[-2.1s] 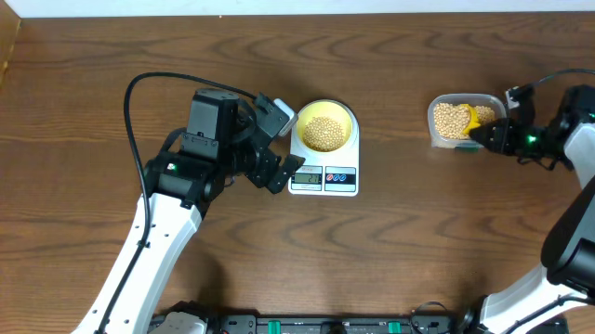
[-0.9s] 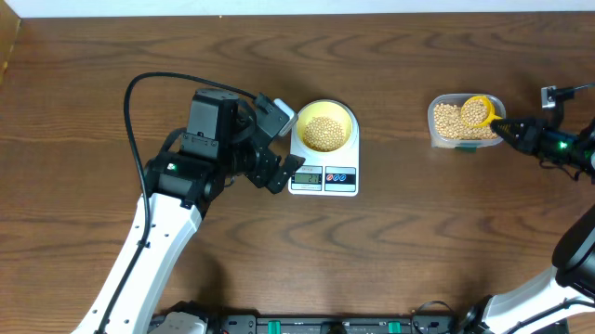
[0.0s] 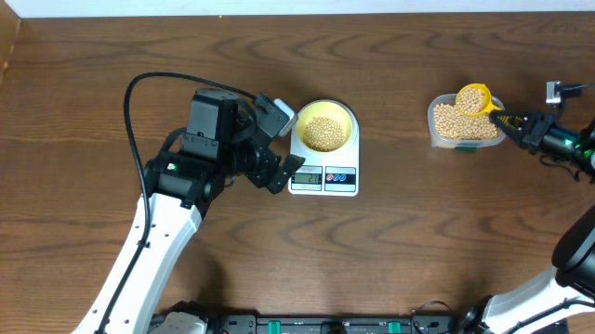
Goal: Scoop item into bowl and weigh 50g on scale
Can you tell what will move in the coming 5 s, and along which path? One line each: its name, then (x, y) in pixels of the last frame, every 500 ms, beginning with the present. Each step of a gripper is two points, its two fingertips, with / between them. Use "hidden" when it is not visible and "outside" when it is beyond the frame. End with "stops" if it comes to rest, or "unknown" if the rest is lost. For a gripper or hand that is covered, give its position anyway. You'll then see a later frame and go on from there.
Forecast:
yellow measuring scoop: (482, 105) (457, 89) (418, 88) (380, 95) (348, 104) (335, 108) (333, 109) (336, 109) stops
robot's right gripper: (491, 114)/(491, 114) (465, 96)/(465, 96) (428, 93)/(428, 93) (390, 100)/(390, 100) (357, 110)/(357, 110) (344, 114)/(344, 114) (343, 113)/(343, 113) (345, 112)/(345, 112) stops

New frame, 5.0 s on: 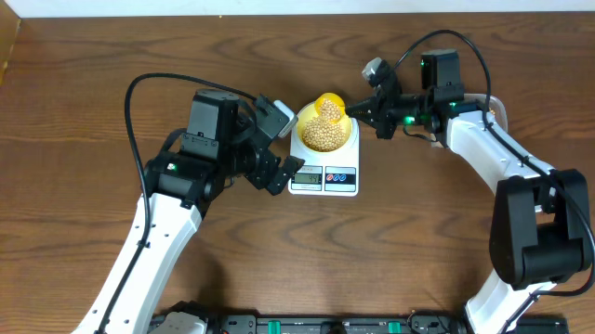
yellow measuring scoop: (338, 108) (338, 108) (336, 108) (331, 111) (330, 113) (330, 113) (330, 113) (353, 96) (395, 81) (455, 84) (487, 96)
robot's right gripper: (346, 110)/(346, 110) (346, 109)/(346, 109) (346, 109)/(346, 109) (339, 113)/(339, 113) (339, 114)/(339, 114) (339, 114)/(339, 114) (338, 115)/(338, 115) (345, 104)/(345, 104) (410, 75)/(410, 75) (478, 87)/(478, 87) (504, 101)/(504, 101)

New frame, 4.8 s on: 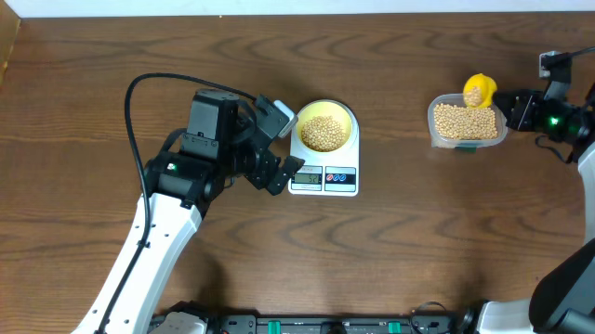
yellow measuring scoop: (486, 93) (488, 101) (456, 92) (416, 78) (375, 64) (357, 78) (345, 99) (338, 113) (338, 120) (334, 124) (330, 125)
robot's right gripper: (496, 95)/(496, 95) (499, 104)/(499, 104) (486, 107)/(486, 107) (479, 71)/(479, 71) (386, 63)/(386, 63) (338, 94)/(338, 94) (345, 105)/(345, 105) (339, 116)/(339, 116) (342, 122)/(342, 122) (337, 130)/(337, 130) (334, 139)/(334, 139)

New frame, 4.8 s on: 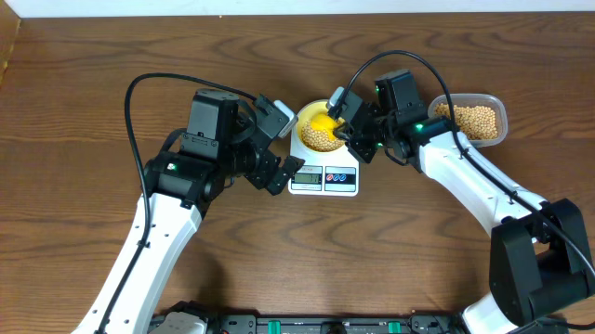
yellow measuring scoop: (330, 125) (331, 124) (332, 123) (333, 122) (334, 121) (332, 115) (329, 118) (331, 117) (332, 116) stops
robot's right gripper: (335, 133)/(335, 133) (333, 143)/(333, 143) (337, 138)/(337, 138) (342, 125)/(342, 125) (343, 123)/(343, 123) (341, 118)/(341, 118) (338, 121)/(338, 121) (338, 117)/(338, 117) (341, 115)/(341, 115) (342, 115)/(342, 115) (345, 110)/(345, 110)

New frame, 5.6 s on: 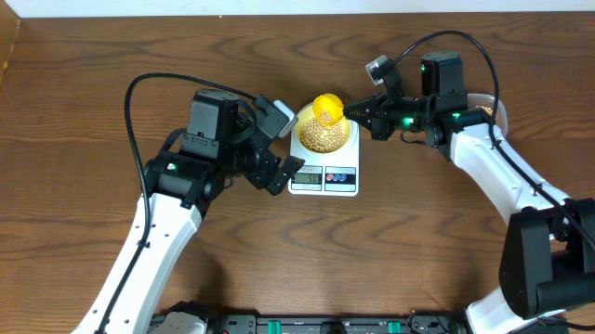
yellow measuring scoop: (336, 109) (336, 109) (368, 92) (425, 71) (488, 79) (494, 86) (494, 96) hidden hidden hidden hidden
robot's right gripper: (345, 110)/(345, 110) (345, 110)/(345, 110) (347, 101)/(347, 101) (446, 69)/(446, 69) (496, 83)/(496, 83) (502, 91)/(502, 91) (492, 99)/(492, 99) (484, 104)/(484, 104) (477, 107)/(477, 107) (467, 112)/(467, 112) (461, 111)/(468, 116)

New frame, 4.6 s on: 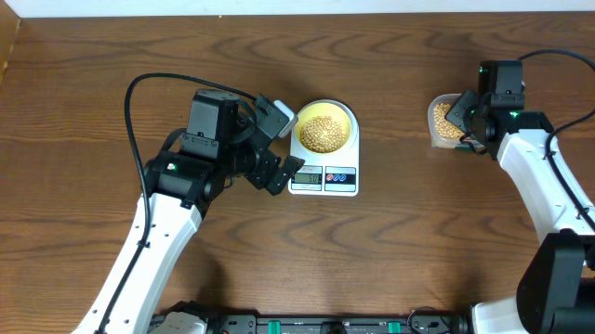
robot's right gripper: (465, 114)/(465, 114) (458, 109)/(471, 118) (444, 104)/(485, 123) (449, 111)/(499, 114) (456, 110)/(509, 110) stops

